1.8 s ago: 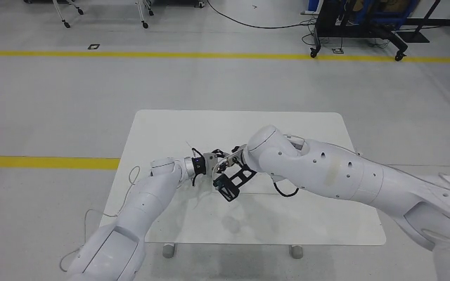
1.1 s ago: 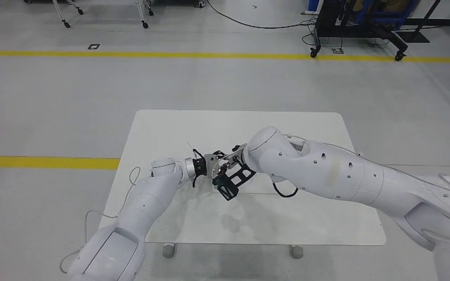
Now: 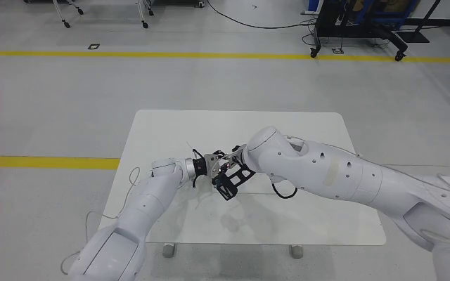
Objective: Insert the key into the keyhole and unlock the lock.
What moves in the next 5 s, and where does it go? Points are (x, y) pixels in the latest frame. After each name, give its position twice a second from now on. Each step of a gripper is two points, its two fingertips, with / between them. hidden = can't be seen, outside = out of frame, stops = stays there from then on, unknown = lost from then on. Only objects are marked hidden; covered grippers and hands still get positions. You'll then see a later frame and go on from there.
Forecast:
robot's right gripper: (237, 161)/(237, 161) (237, 158)/(237, 158) (237, 165)/(237, 165) (236, 167)/(236, 166) (235, 165)/(235, 165) (233, 169)/(233, 168) (234, 170)/(234, 169) (235, 169)/(235, 169) (236, 170)/(236, 170) (240, 175)/(231, 160) (244, 174)/(230, 147)

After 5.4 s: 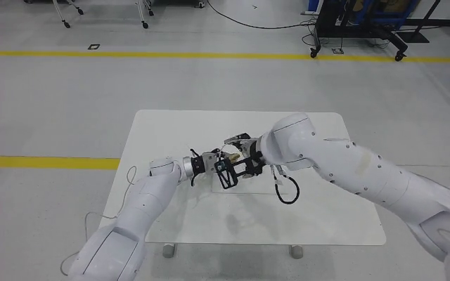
brass padlock: (231, 159) (227, 158) (226, 155) (230, 156) (230, 156) (227, 152) (224, 148) stops
small metal key: hidden hidden hidden (237, 159) (238, 159) (234, 155) (230, 151) stops
robot's left gripper: (238, 155)/(238, 155) (233, 152)/(233, 151) (232, 149)/(232, 149) (236, 151)/(236, 151) (237, 153)/(237, 152) (233, 147)/(233, 147) (229, 144)/(229, 144) (221, 136)/(221, 135) (223, 139)/(222, 139) stops
robot's right gripper: (247, 180)/(229, 138) (243, 174)/(242, 143) (227, 181)/(227, 180) (228, 176)/(228, 176) (232, 173)/(232, 172) (230, 163)/(230, 162) (232, 178)/(231, 141) (232, 167)/(239, 128) (230, 158)/(231, 142) (227, 157)/(228, 146) (229, 150)/(229, 150)

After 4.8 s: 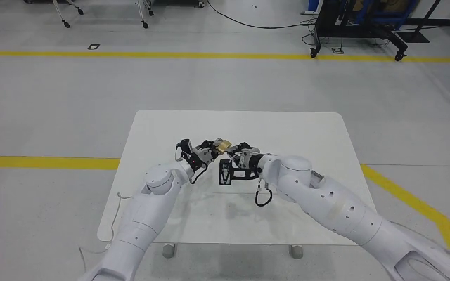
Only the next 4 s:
brass padlock: (223, 146) (225, 144) (228, 142) (226, 141) (226, 143) (235, 154) (240, 161) stops
small metal key: (230, 150) (233, 146) (238, 141) (237, 140) (236, 142) (245, 155) (249, 164) (247, 165) (245, 167)
robot's left gripper: (224, 140)/(224, 140) (224, 138)/(224, 138) (222, 135)/(222, 135) (221, 135)/(221, 135) (219, 134)/(219, 134) (226, 140)/(226, 140) (241, 154)/(241, 154) (239, 153)/(240, 153) (229, 152)/(245, 148)
robot's right gripper: (228, 153)/(228, 149) (233, 147)/(233, 146) (237, 141)/(237, 141) (238, 142)/(239, 141) (254, 142)/(273, 112) (257, 137)/(279, 109) (277, 114)/(306, 95) stops

